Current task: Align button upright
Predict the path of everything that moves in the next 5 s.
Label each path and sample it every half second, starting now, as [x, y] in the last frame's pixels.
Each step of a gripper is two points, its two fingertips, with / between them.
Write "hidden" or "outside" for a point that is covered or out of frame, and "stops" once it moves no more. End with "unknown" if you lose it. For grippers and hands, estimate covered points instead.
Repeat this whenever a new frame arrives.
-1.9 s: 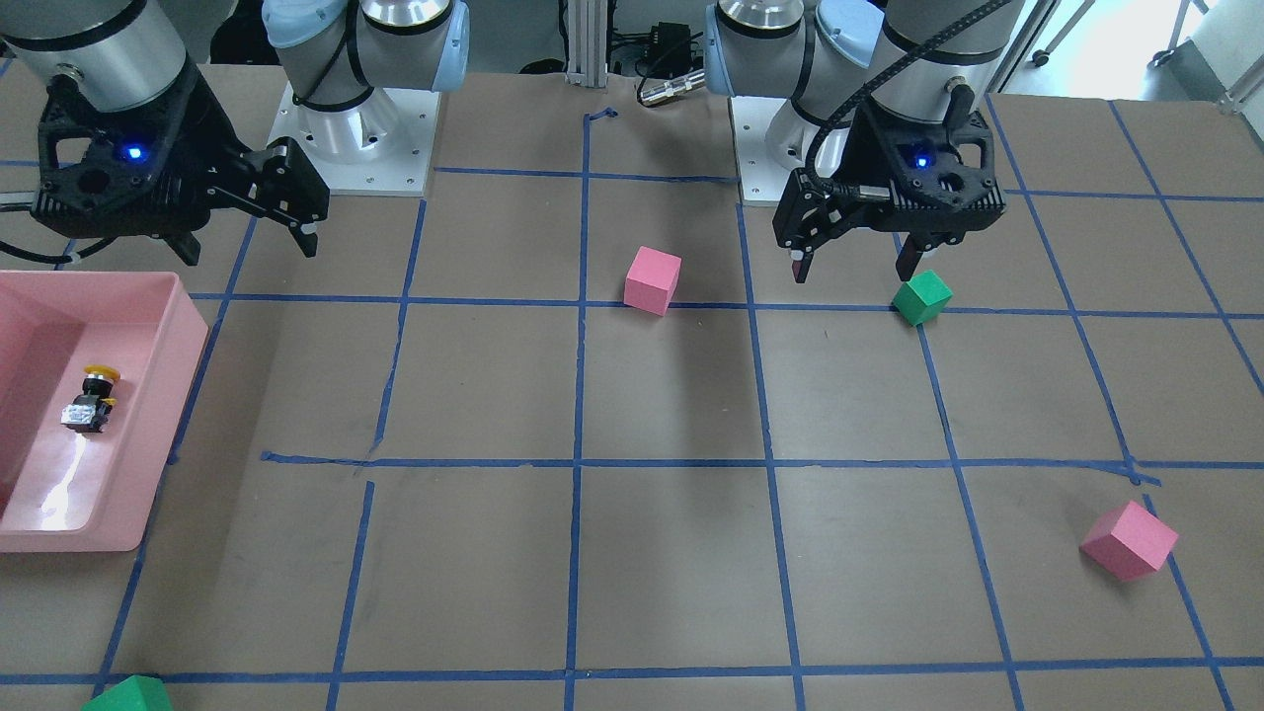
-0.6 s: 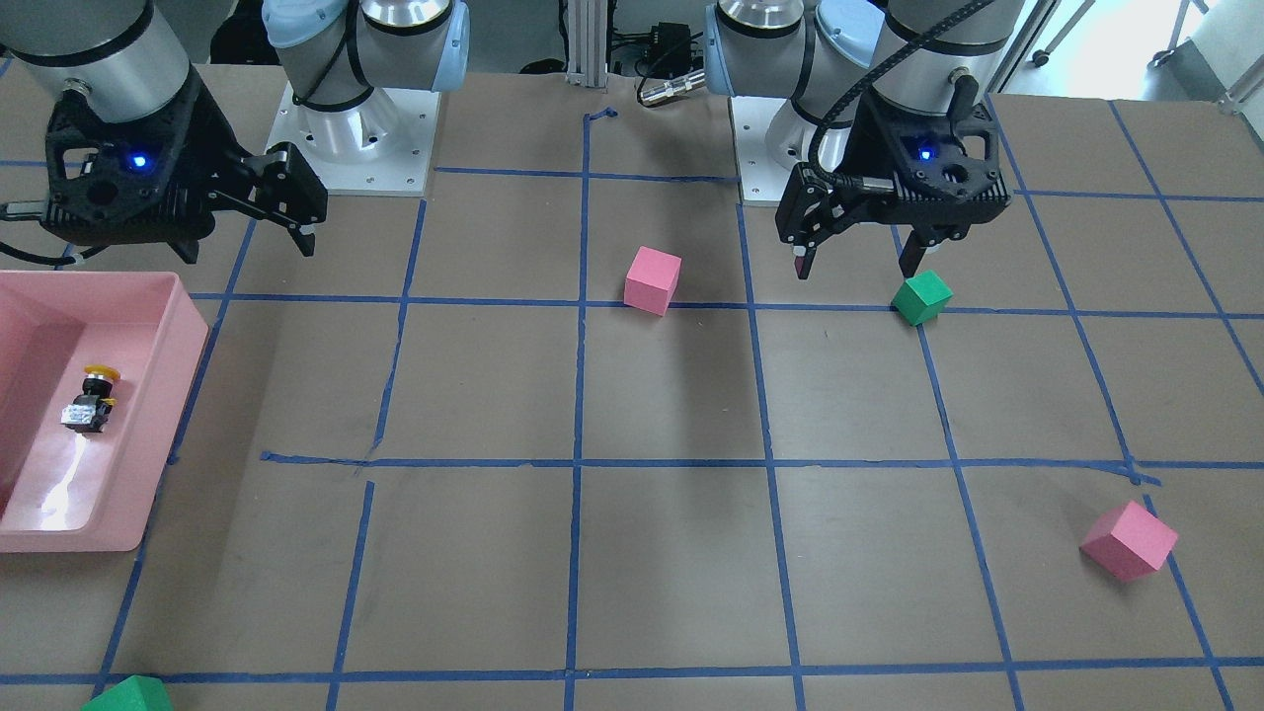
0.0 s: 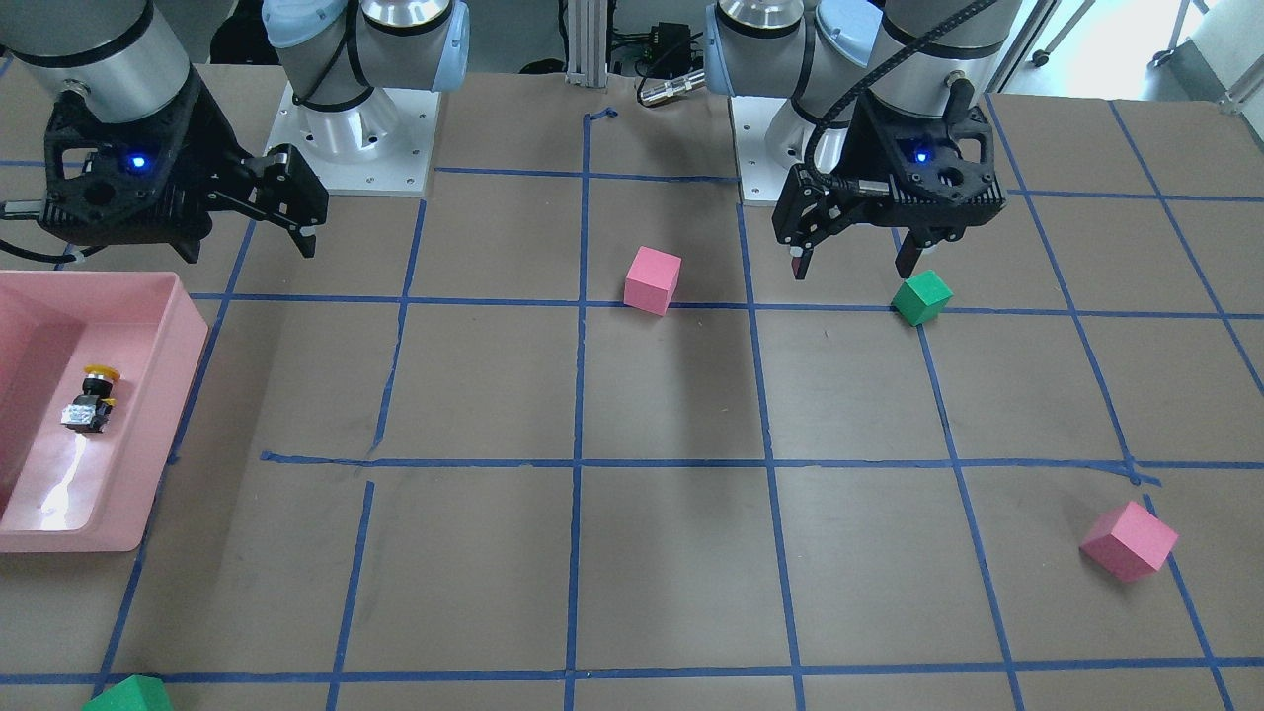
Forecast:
yellow-capped black push button: [91, 401] [91, 401] [91, 401] [91, 401] [91, 401] [91, 401] [93, 400] [97, 399] [118, 399] [138, 399] [246, 419]
robot's left gripper: [896, 273]/[801, 275] [891, 271]/[797, 273] [889, 273]/[795, 275] [897, 286]/[804, 288] [892, 320]/[800, 321] [885, 322]/[796, 324] [899, 263]/[804, 266] [902, 237]/[807, 239] stops
robot's right gripper: [308, 249]/[201, 253] [283, 269]/[181, 261] [154, 316]/[61, 304] [78, 386]/outside [76, 419]/outside [111, 424]/[38, 412] [121, 426]/[50, 414] [109, 428]/[68, 422] [55, 421]/[19, 415] [24, 410]/outside [266, 456]/[228, 451]

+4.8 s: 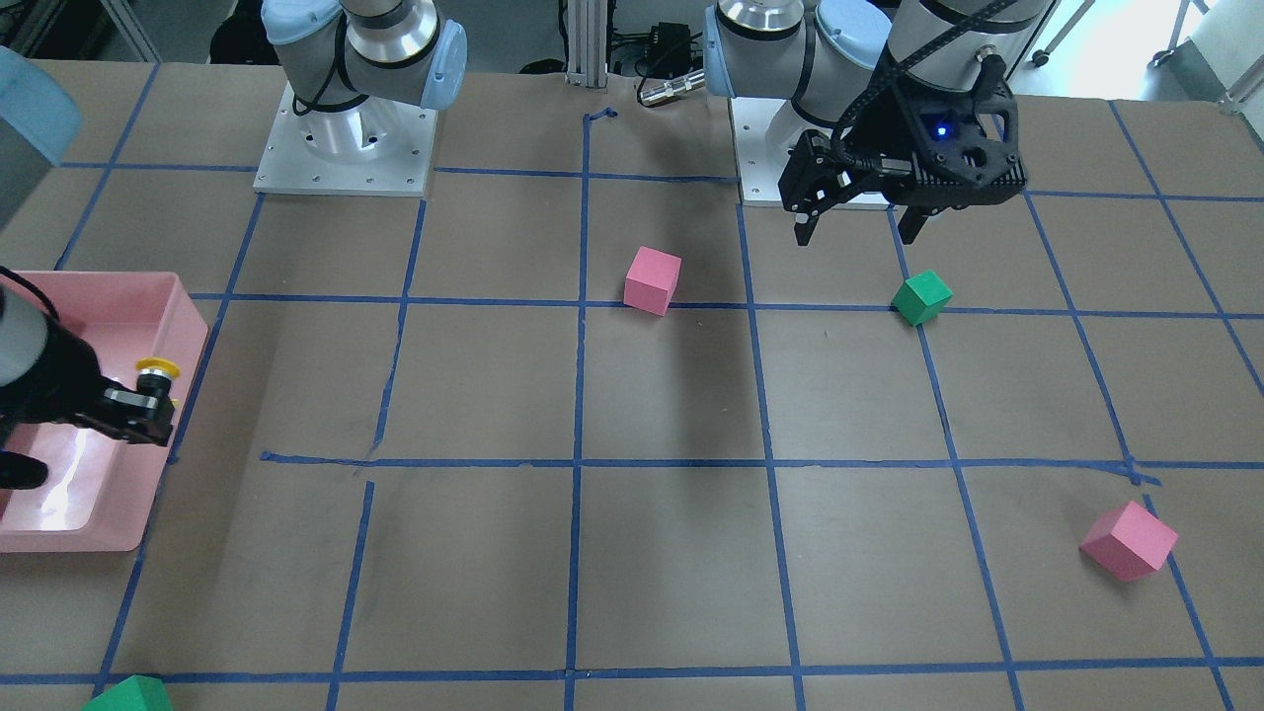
yellow-capped black push button: [152, 399] [424, 456] [537, 469] hidden hidden [600, 494] stops
robot's left gripper: [898, 238]/[804, 240] [898, 238]/[804, 240] [898, 239]/[803, 241] [896, 241]/[803, 243] [895, 242]/[801, 244] [886, 259]/[794, 261] [821, 305]/[734, 302] [736, 342]/[656, 335] [690, 388]/[615, 378] [664, 426]/[595, 419] [634, 438]/[572, 436]
robot's right gripper: [165, 436]/[124, 431] [444, 492]/[409, 486] [555, 500]/[522, 495] [602, 512]/[569, 507] [614, 520]/[582, 515] [627, 515]/[568, 506] [590, 459]/[511, 452] [431, 402]/[344, 398] [370, 327]/[272, 323] [359, 305]/[260, 298] [352, 285]/[252, 278]

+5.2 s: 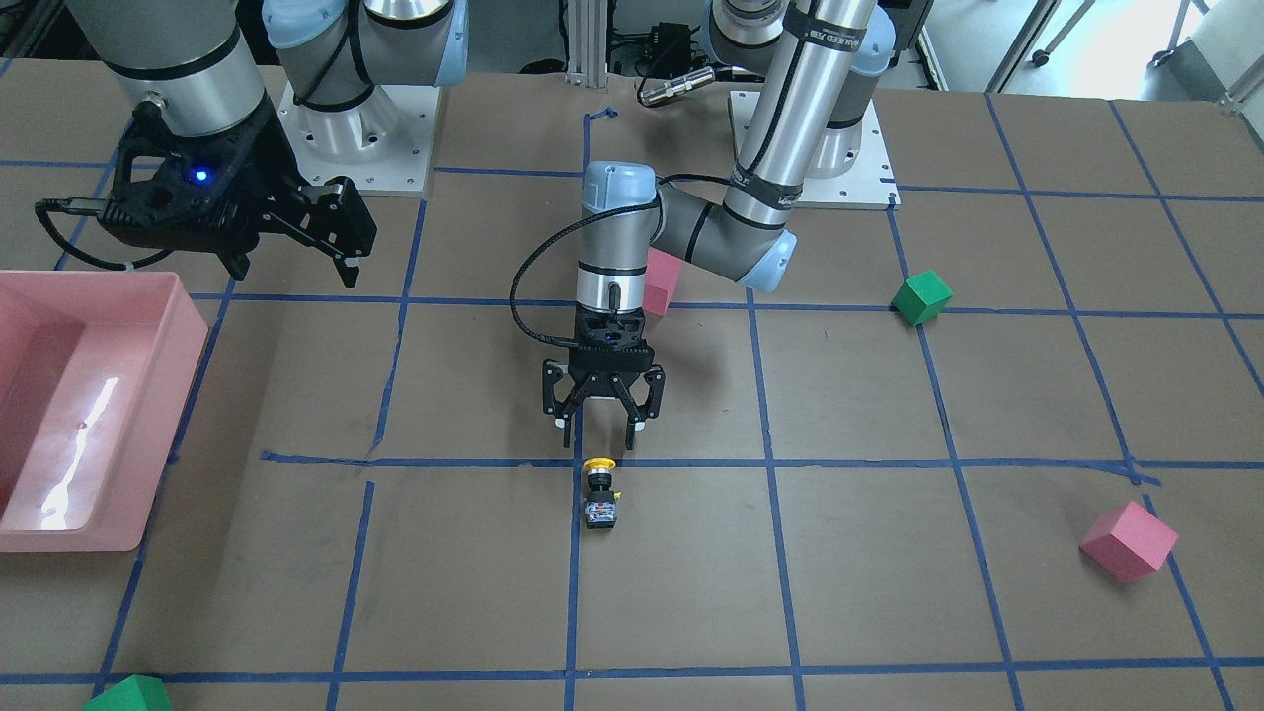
yellow-capped black push button: [600, 494] [600, 494] [600, 494] [596, 494] [590, 487] [582, 472] [579, 464] hidden hidden hidden [571, 444]
robot's left gripper: [625, 448]/[568, 446] [613, 474]/[555, 470] [618, 478]/[569, 476] [611, 479]/[580, 478] [597, 481]/[564, 478] [583, 461]/[548, 457] [599, 425]/[566, 422] [585, 411]/[552, 412] [597, 421]/[566, 426] [588, 420]/[557, 426] [585, 418]/[553, 424]

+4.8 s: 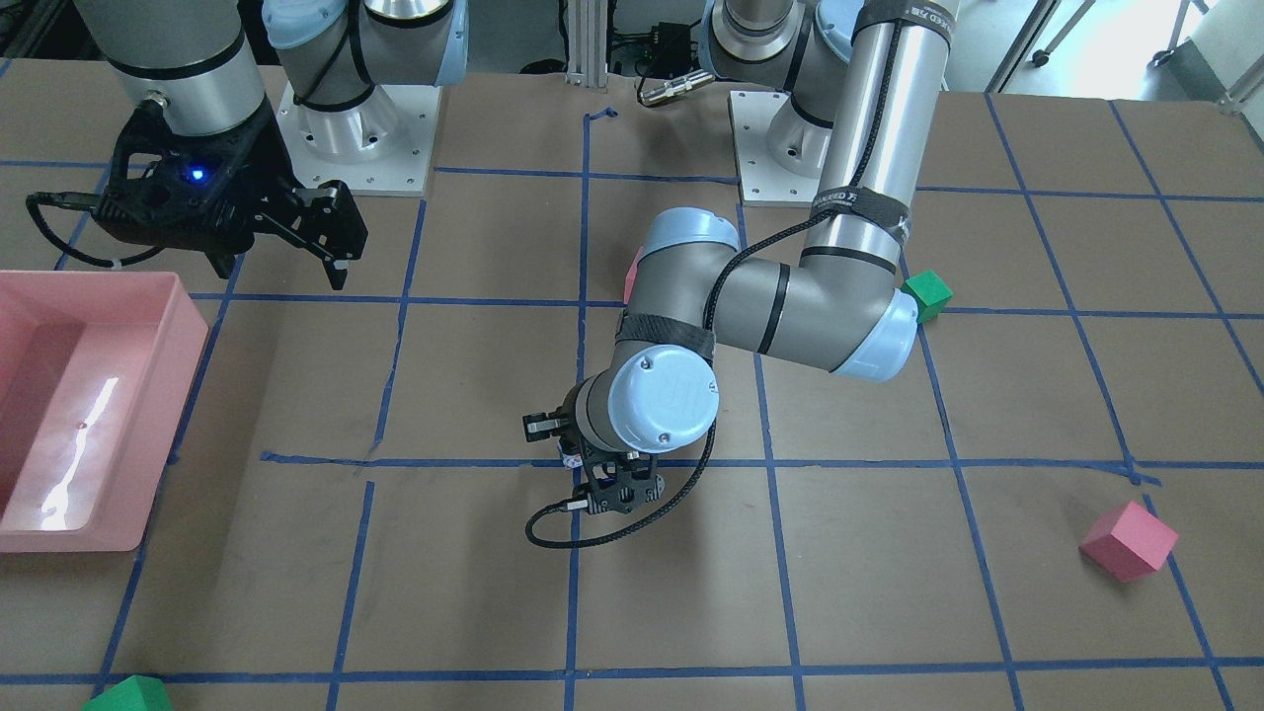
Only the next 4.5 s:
robot's left gripper: [584, 418]/[553, 424] [601, 415]/[539, 427] [647, 407]/[571, 415] [745, 329]/[654, 328] [829, 238]/[728, 242] [852, 254]/[749, 246] [906, 299]/[802, 289] [908, 284]/[804, 274] [905, 276]/[803, 265] [904, 274]/[802, 263]

